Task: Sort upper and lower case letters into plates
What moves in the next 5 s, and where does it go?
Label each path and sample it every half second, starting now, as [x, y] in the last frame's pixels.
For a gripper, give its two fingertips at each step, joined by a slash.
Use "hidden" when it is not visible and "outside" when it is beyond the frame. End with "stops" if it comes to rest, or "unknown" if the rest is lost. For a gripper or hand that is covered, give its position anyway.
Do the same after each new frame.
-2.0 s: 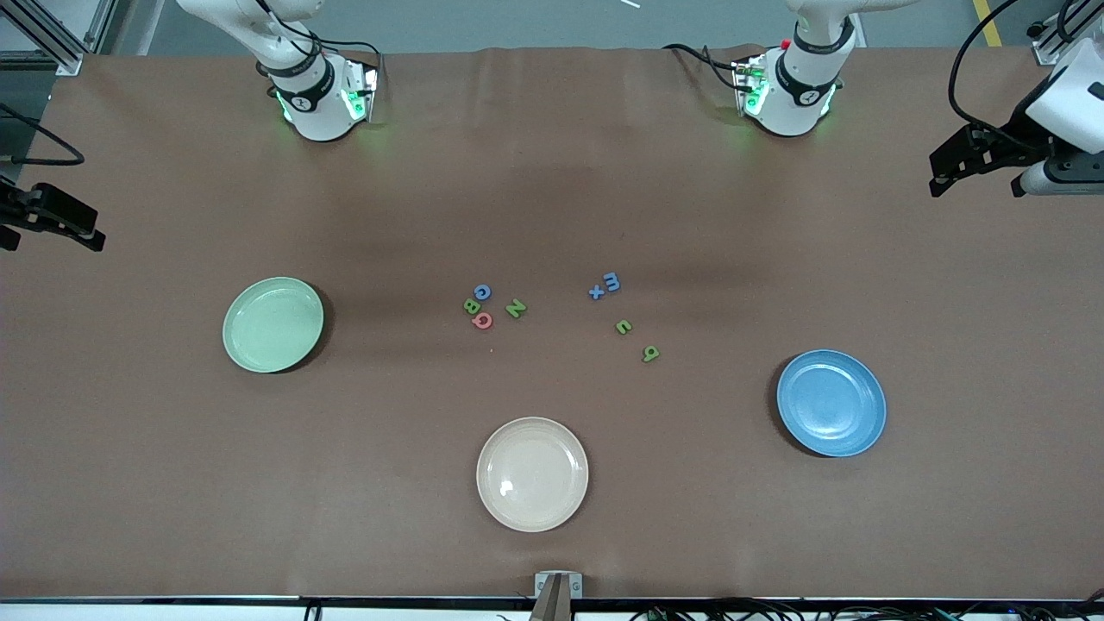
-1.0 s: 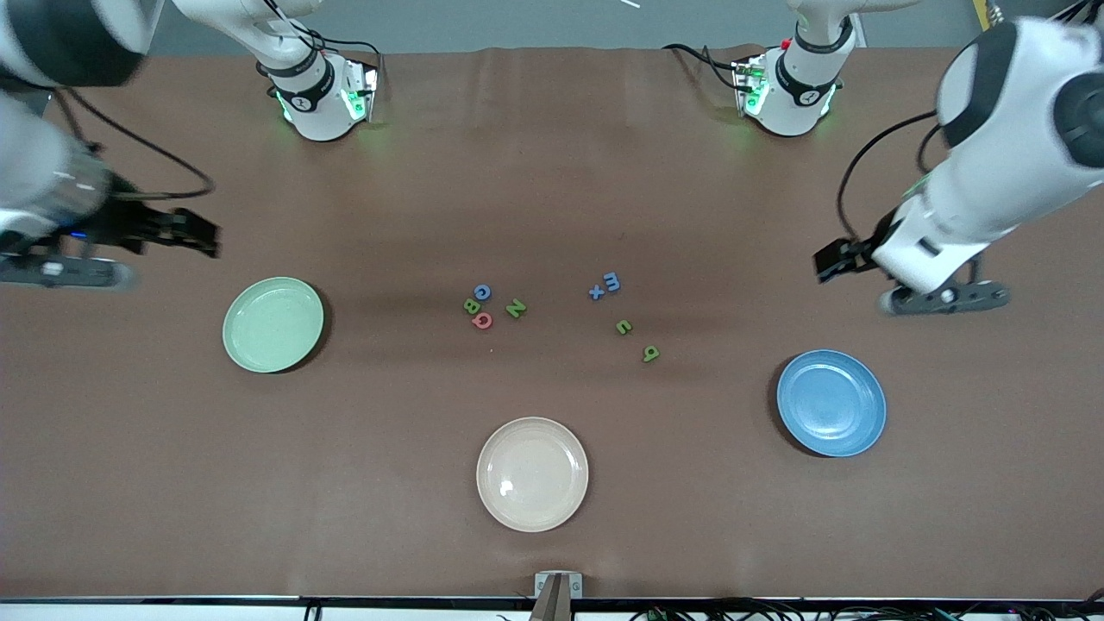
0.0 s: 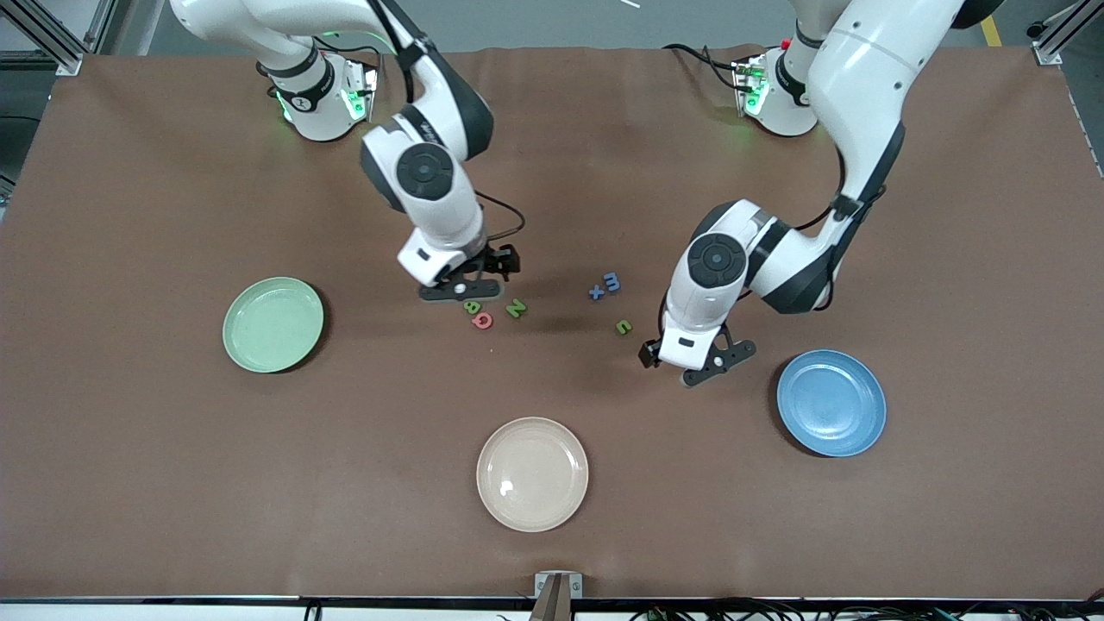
robot's left gripper: [656, 362]/[697, 341] [634, 361]/[667, 340] [638, 360]/[661, 344] [660, 370]/[673, 361] [780, 396]/[795, 386] [813, 394]/[836, 378] [705, 376]/[741, 346] [625, 345]/[653, 319] [616, 334]/[636, 316] [619, 332]/[631, 321] [692, 372]/[701, 363]
robot's right gripper: [454, 279]/[503, 276] [495, 298]/[536, 278] [502, 313]/[535, 287] [504, 314]/[527, 294] [507, 313]/[524, 298] [508, 312]/[521, 301] [509, 313]/[521, 304] [440, 297]/[455, 287] [286, 294]/[304, 285] [233, 322]/[249, 313] [254, 326]/[267, 317]

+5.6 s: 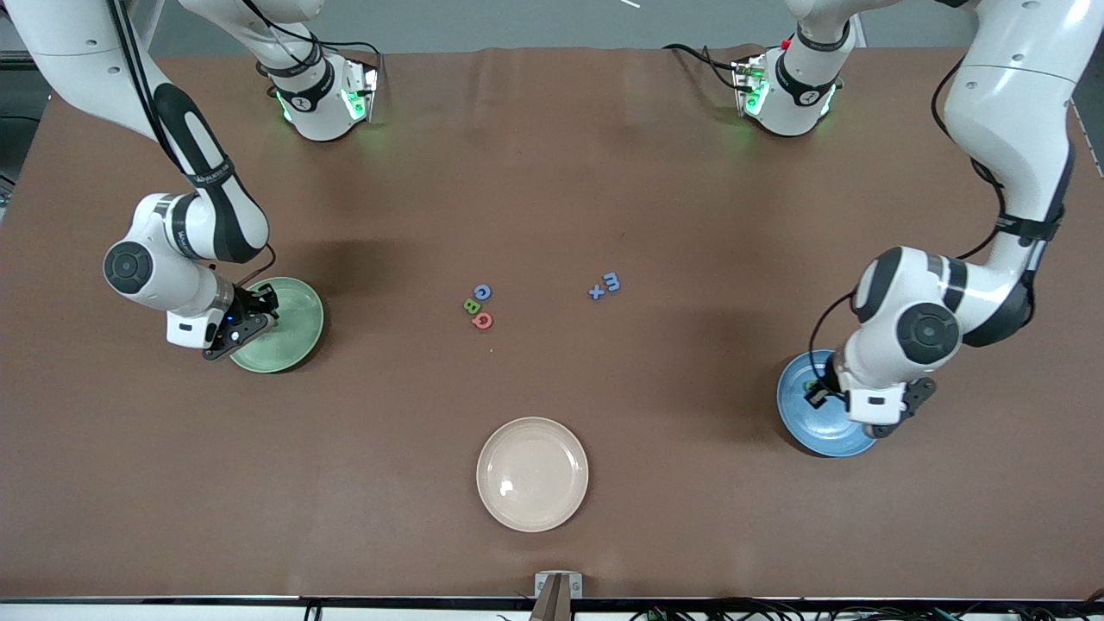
robot's left gripper: [816, 392]/[825, 383] [823, 391]/[848, 369] [699, 350]/[734, 321] [616, 312]/[648, 287] [584, 291]/[614, 269] [585, 294]/[616, 272] [587, 296]/[616, 273] [587, 296]/[616, 274] [589, 295]/[612, 279] [594, 297]/[612, 284] [634, 351]/[651, 335]
robot's right gripper: [259, 324]/[272, 315] [253, 327]/[275, 312] [236, 318]/[277, 288] [344, 285]/[389, 264] [431, 286]/[474, 272] [465, 311]/[503, 300] [476, 320]/[508, 311] [471, 321]/[506, 312] [462, 324]/[498, 316] stops

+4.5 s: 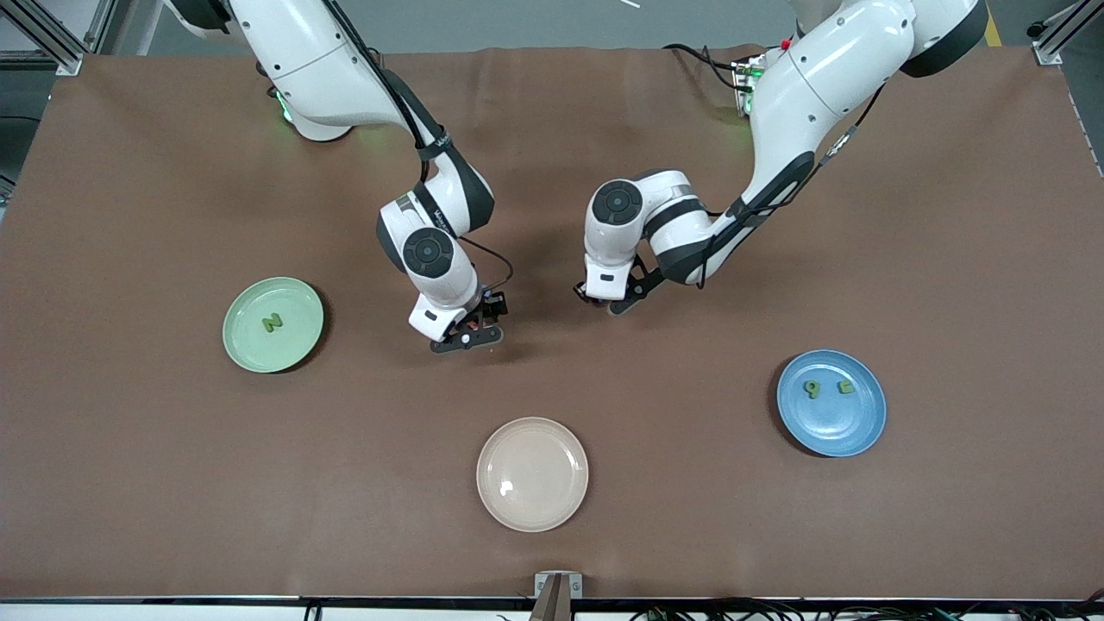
robot's left gripper: [594, 297]/[612, 284] [635, 352]/[652, 336] [753, 404]/[772, 388] [819, 404]/[839, 388] [820, 406]/[860, 377] [891, 379]/[951, 363] [952, 315]/[1021, 306] [960, 269]/[1034, 260] [960, 246]/[1037, 233] [956, 221]/[1030, 211] [945, 208]/[1017, 199]
robot's right gripper: [459, 326]/[494, 318] [463, 325]/[491, 319] [465, 325]/[487, 320] [468, 327]/[487, 323] [397, 330]/[418, 322] [287, 348]/[305, 335] [278, 348]/[295, 336] [285, 344]/[302, 332] [263, 337]/[300, 311] [343, 288]/[391, 277] [413, 279]/[456, 290]

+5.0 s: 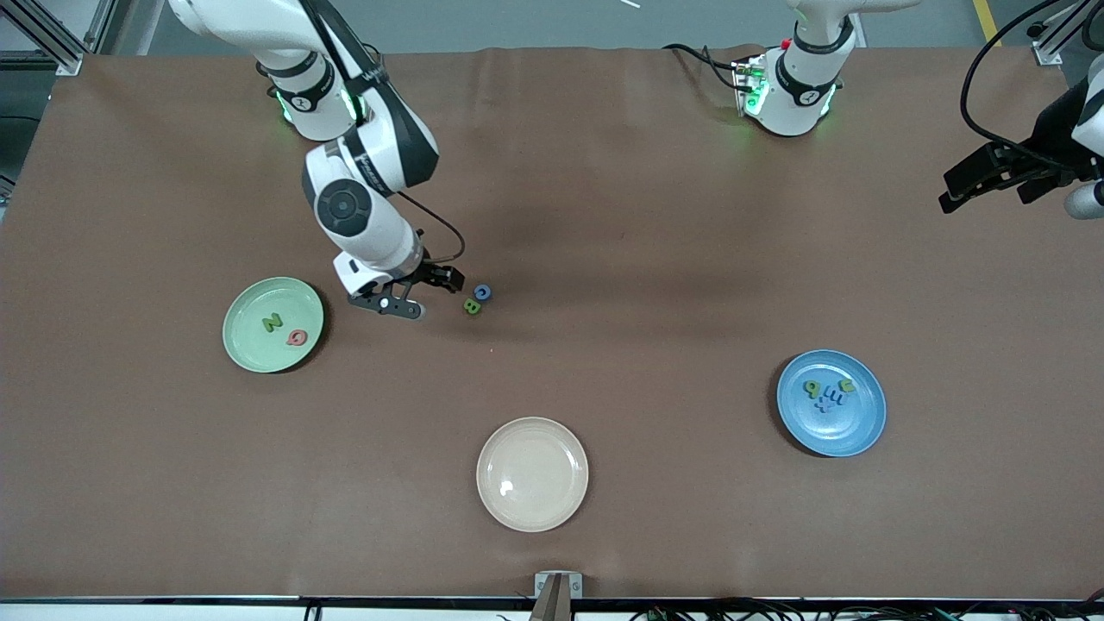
green letter B: [473, 307] [473, 307] [473, 307] [473, 307] [473, 307] [473, 307] hidden hidden hidden hidden [295, 321]
robot's left gripper: [946, 207]/[1017, 198] [939, 209]/[1010, 201] [935, 207]/[1006, 200] [933, 207]/[1005, 200] [933, 207]/[1005, 200] [929, 207]/[1001, 200] [930, 207]/[1002, 200] [924, 207]/[996, 200] [917, 206]/[990, 200] [912, 207]/[984, 201] [906, 207]/[978, 203]
robot's right gripper: [409, 278]/[453, 288] [455, 276]/[494, 291] [460, 281]/[494, 296] [457, 295]/[489, 311] [464, 302]/[485, 314] [468, 306]/[482, 313] [416, 302]/[432, 307] [288, 320]/[306, 318] [272, 325]/[289, 320] [282, 323]/[298, 319] [279, 323]/[305, 315]

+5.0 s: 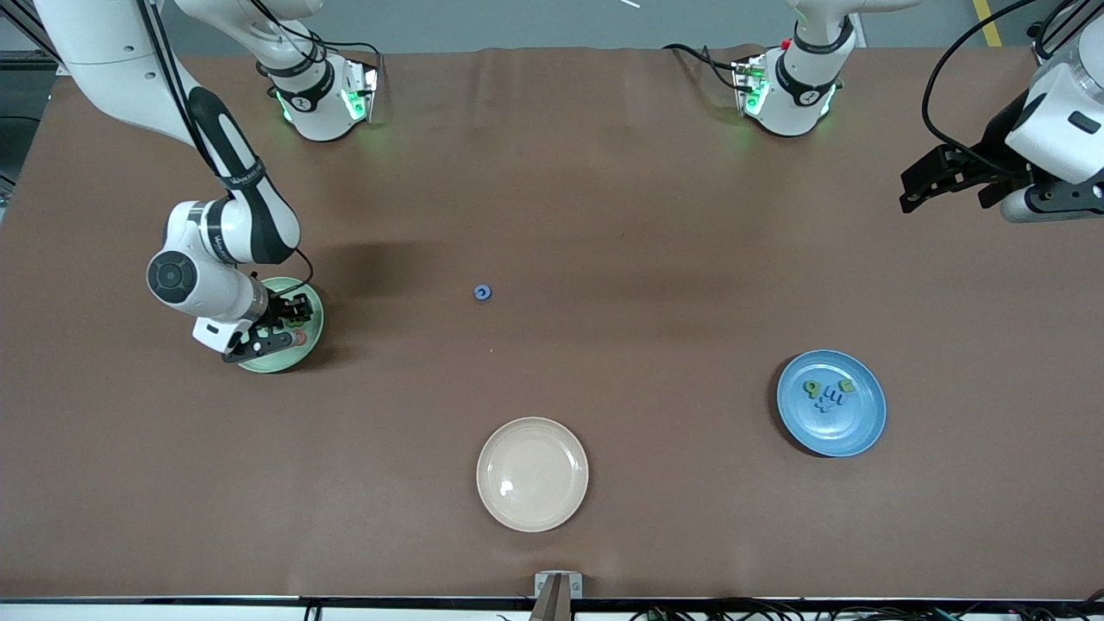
robot's left gripper: [906, 207]/[978, 203] [904, 208]/[976, 203] [903, 207]/[975, 203] [903, 208]/[975, 204] [905, 211]/[977, 207] [903, 217]/[975, 212] [902, 218]/[973, 214] [903, 220]/[974, 215] [906, 224]/[977, 220] stops
robot's right gripper: [280, 323]/[304, 316] [313, 292]/[359, 284] [438, 262]/[483, 264] [467, 285]/[508, 289] [466, 289]/[502, 293] [467, 290]/[500, 294] [470, 293]/[496, 296] [476, 295]/[491, 297] [441, 281]/[458, 283] [278, 299]/[296, 295] [259, 315]/[275, 310]

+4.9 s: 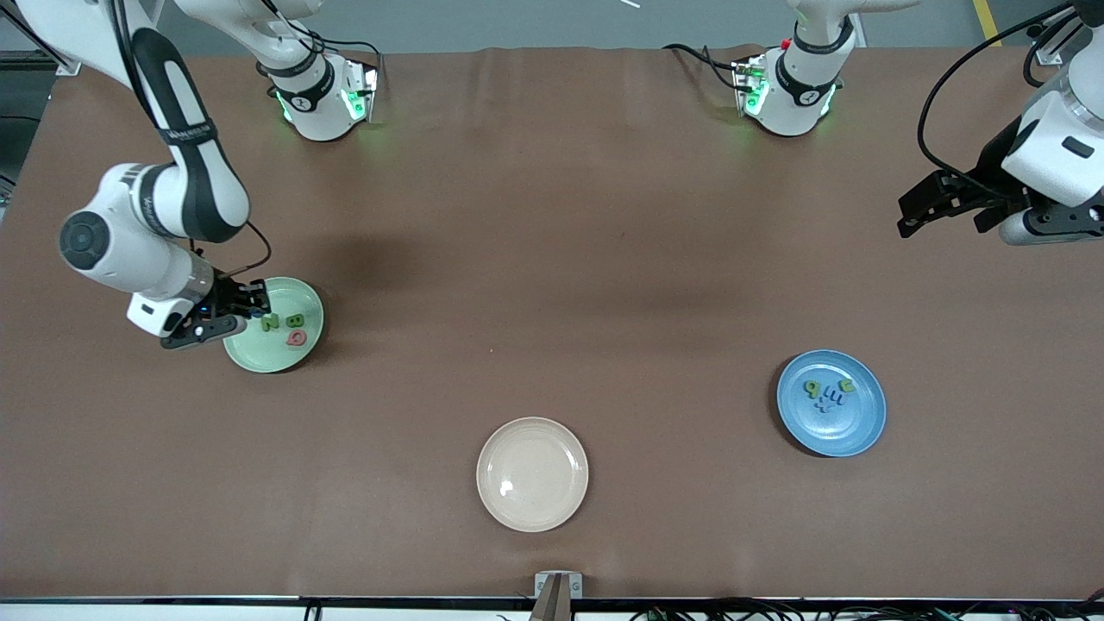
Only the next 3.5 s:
robot's right gripper: [250, 314]/[267, 309] [267, 313]/[283, 308] [273, 311]/[288, 306] [269, 310]/[293, 303] [229, 298]/[275, 289] [160, 256]/[215, 250] [67, 221]/[137, 217] [15, 225]/[91, 223]

